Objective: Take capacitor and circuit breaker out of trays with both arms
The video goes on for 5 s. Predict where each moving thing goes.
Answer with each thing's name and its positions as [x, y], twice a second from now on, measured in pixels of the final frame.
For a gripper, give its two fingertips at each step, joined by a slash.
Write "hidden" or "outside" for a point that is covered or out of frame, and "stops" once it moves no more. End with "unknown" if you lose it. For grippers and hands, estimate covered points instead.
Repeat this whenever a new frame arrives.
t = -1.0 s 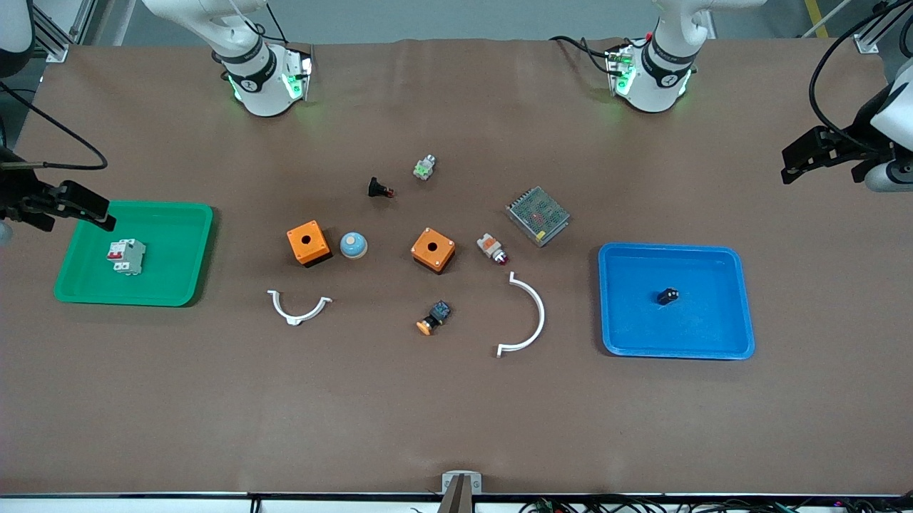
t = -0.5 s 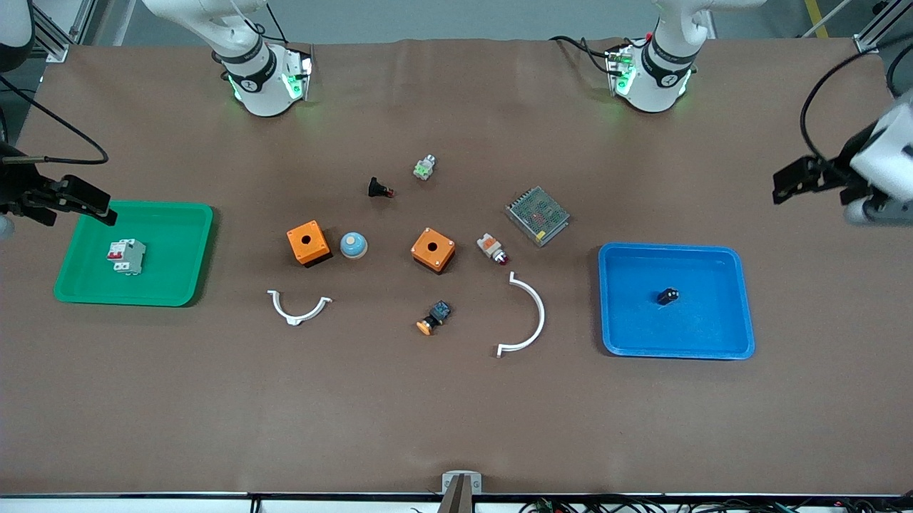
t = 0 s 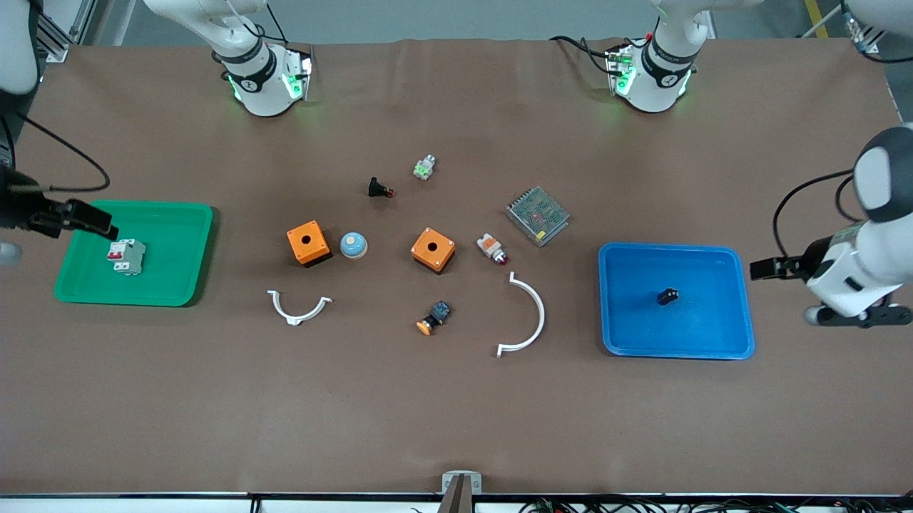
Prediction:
white circuit breaker: [126, 256] [126, 256] [126, 256] [126, 256] [126, 256] [126, 256] [119, 259] [113, 261] [138, 268] [223, 285] [308, 303]
robot's left gripper: [754, 275]/[805, 273] [705, 290]/[744, 289] [672, 289]/[703, 289] [662, 293]/[689, 293] [663, 295]/[680, 295] [651, 303]/[665, 302] [594, 306]/[609, 305] [526, 293]/[540, 290] [492, 302]/[505, 298] [480, 307]/[508, 298] [535, 316]/[577, 303]
robot's right gripper: [62, 233]/[114, 235] [74, 266]/[120, 272] [54, 278]/[97, 285] [67, 263]/[105, 266] [86, 258]/[122, 259] [93, 255]/[129, 256] [103, 252]/[135, 253] [119, 249]/[134, 249] [92, 274]/[109, 272] [198, 299]/[216, 298] [326, 287]/[344, 290]

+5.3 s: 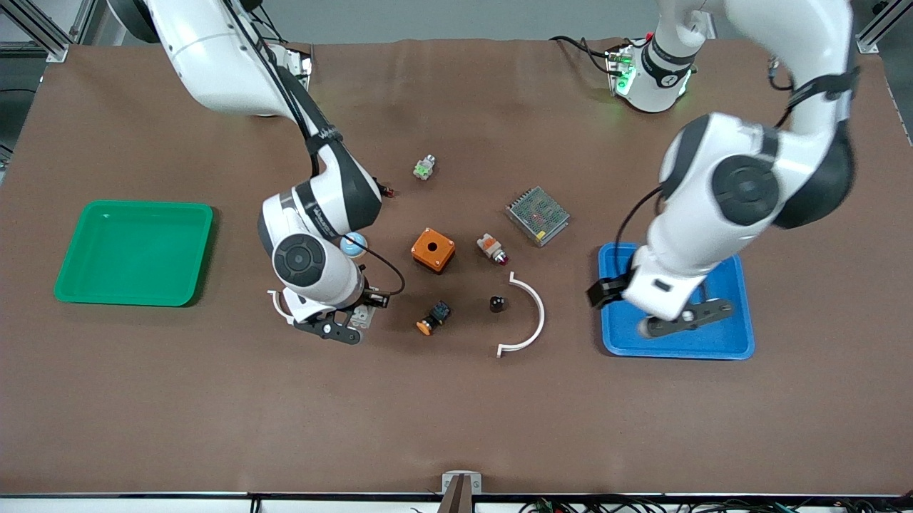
robot's left gripper: [598, 303]/[645, 291] [698, 273]/[749, 256] [788, 191]/[850, 184] [785, 173]/[848, 168] [772, 160]/[836, 156] [766, 160]/[829, 157] [763, 161]/[826, 158] [757, 161]/[818, 160] [756, 163]/[817, 161] [758, 164]/[820, 163] [763, 161]/[827, 163]
robot's right gripper: [358, 297]/[374, 302] [358, 313]/[373, 318] [359, 307]/[375, 312] [350, 303]/[384, 313] [317, 309]/[358, 322] [227, 317]/[274, 326] [73, 278]/[130, 283] [36, 242]/[95, 242] [45, 226]/[102, 227] [46, 210]/[103, 210] [41, 213]/[97, 213]

